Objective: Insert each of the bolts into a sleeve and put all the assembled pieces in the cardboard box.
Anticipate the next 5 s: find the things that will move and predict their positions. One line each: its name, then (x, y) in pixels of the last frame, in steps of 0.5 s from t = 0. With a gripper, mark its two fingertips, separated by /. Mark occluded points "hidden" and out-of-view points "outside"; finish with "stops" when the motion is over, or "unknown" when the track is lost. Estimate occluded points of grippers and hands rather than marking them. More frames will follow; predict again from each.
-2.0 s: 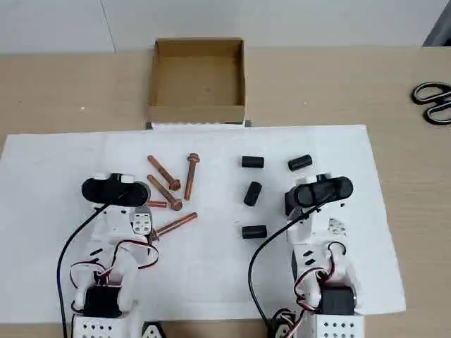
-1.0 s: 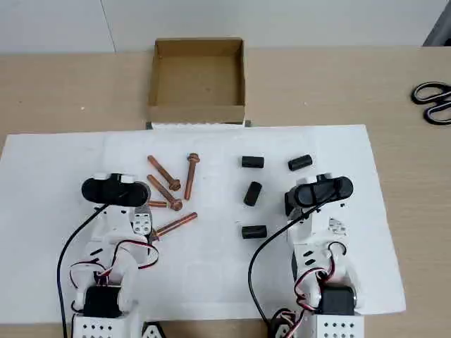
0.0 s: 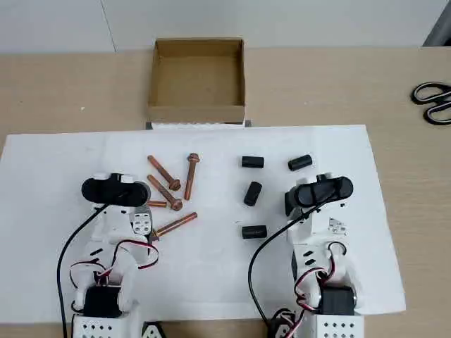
left gripper: (138, 184)/(143, 185) (138, 184)/(143, 185) (142, 185)/(147, 186) (141, 185)/(146, 187) (131, 179)/(136, 180) (125, 154)/(131, 154) (133, 176)/(139, 176) (138, 192)/(144, 192) stops
right gripper: (298, 189)/(304, 188) (298, 189)/(304, 188) (288, 191)/(294, 189) (292, 193)/(298, 191) (307, 186)/(313, 184) (304, 172)/(310, 171) (300, 187)/(308, 188) (293, 193)/(308, 195) (289, 196)/(308, 199) (279, 195)/(300, 196) (280, 198)/(300, 200)

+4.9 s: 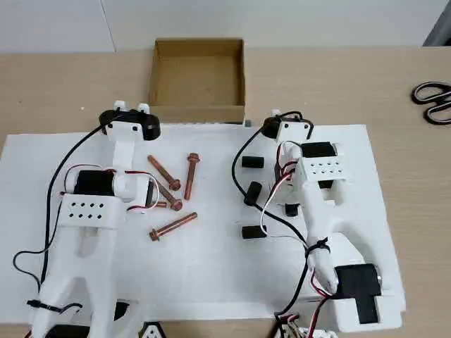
copper bolt: (191, 175) (191, 175) (191, 175) (191, 175) (191, 175) (191, 175) (191, 175) (191, 175) (191, 175) (190, 175) (185, 168)
black sleeve: (291, 204) (291, 204) (292, 204) (298, 190) (302, 195) (300, 208) stops
left gripper: (141, 192)/(147, 193) (141, 192)/(147, 193) (140, 195)/(146, 196) (138, 188)/(144, 189) (157, 168)/(166, 171) (169, 164)/(186, 167) (184, 159)/(204, 163) (182, 160)/(204, 163) (181, 163)/(202, 166) (185, 163)/(198, 165) (183, 154)/(192, 156)
right gripper: (280, 198)/(300, 199) (281, 201)/(300, 202) (285, 202)/(299, 202) (292, 187)/(306, 187) (295, 192)/(309, 191) (292, 204)/(307, 203) stops

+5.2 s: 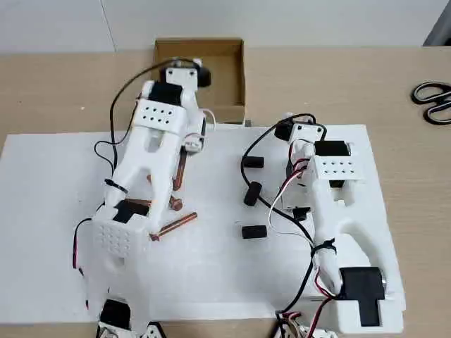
copper bolt: (182, 163) (173, 158) (165, 153) (155, 149) (142, 153) (140, 153) (160, 158) (166, 160) (167, 161) (178, 168) (165, 160)
left gripper: (181, 149)/(190, 150) (171, 145)/(179, 146) (160, 141)/(169, 143) (149, 139)/(159, 140) (136, 144)/(146, 142) (133, 145)/(143, 141) (155, 150)/(165, 145) (161, 151)/(171, 146) (162, 153)/(172, 148) (174, 160)/(184, 155) (160, 152)/(170, 147)
right gripper: (292, 206)/(307, 204) (289, 199)/(303, 197) (286, 193)/(300, 191) (279, 188)/(292, 185) (255, 190)/(267, 183) (221, 188)/(232, 180) (200, 193)/(210, 184) (194, 196)/(204, 186) stops

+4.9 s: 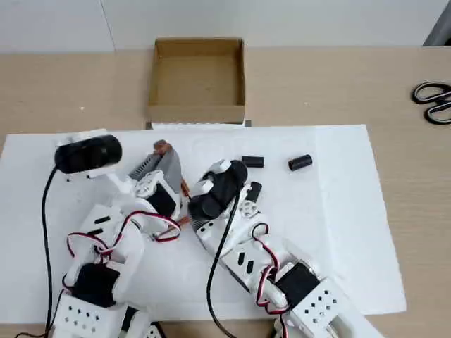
copper bolt: (164, 160) (166, 158) (171, 160) (177, 168) (189, 188) (187, 192) (190, 190) (191, 195) (201, 191) (230, 140) (230, 84)
left gripper: (159, 152)/(169, 148) (161, 151)/(171, 146) (166, 152)/(176, 146) (171, 162)/(183, 157) (183, 183)/(193, 180) (180, 187)/(191, 184) (183, 185)/(193, 183) (171, 179)/(188, 191) (158, 164)/(175, 169) (120, 169)/(130, 168) (105, 183)/(112, 182)
right gripper: (192, 196)/(203, 187) (193, 195)/(204, 185) (193, 194)/(204, 184) (191, 196)/(202, 186) (192, 196)/(202, 186) (187, 200)/(198, 190) (189, 198)/(200, 188) (188, 200)/(199, 191) (197, 195)/(207, 186) (224, 144)/(237, 138) (224, 89)/(237, 85)

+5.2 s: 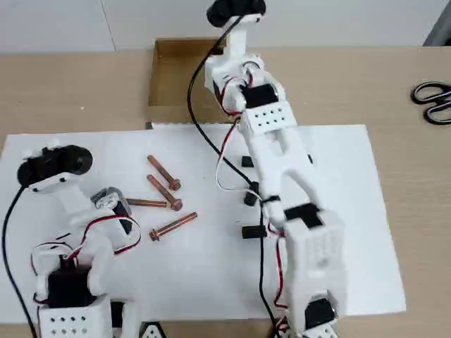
copper bolt: (222, 63) (231, 73) (222, 89) (221, 90) hidden hidden hidden hidden (223, 89) stops
left gripper: (106, 189)/(114, 189) (106, 189)/(114, 189) (106, 189)/(114, 189) (106, 189)/(114, 189) (106, 188)/(114, 187) (105, 186)/(113, 185) (105, 184)/(113, 183) stops
right gripper: (216, 68)/(229, 65) (225, 78)/(239, 76) (225, 79)/(244, 77) (235, 108)/(254, 105) (240, 124)/(256, 115) (245, 139)/(257, 126) (249, 154)/(257, 136) (248, 166)/(253, 146) (247, 172)/(250, 153) stops

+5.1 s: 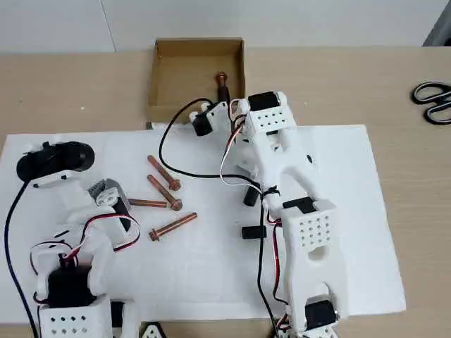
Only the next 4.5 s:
black sleeve: hidden hidden hidden hidden hidden (283, 168) (291, 179) (294, 183) stops
left gripper: (104, 181)/(111, 180) (105, 182)/(112, 181) (106, 184)/(114, 182) (107, 184)/(115, 183) (108, 179)/(116, 177) (109, 166)/(122, 164) (108, 173)/(128, 167) (110, 183)/(122, 199) (117, 187)/(128, 207) (122, 193)/(130, 209)
right gripper: (248, 169)/(249, 155) (243, 169)/(245, 155) (239, 168)/(240, 154) (244, 166)/(245, 152) (265, 164)/(266, 150) (277, 175)/(277, 161) (285, 186)/(286, 172) (287, 190)/(288, 176) stops

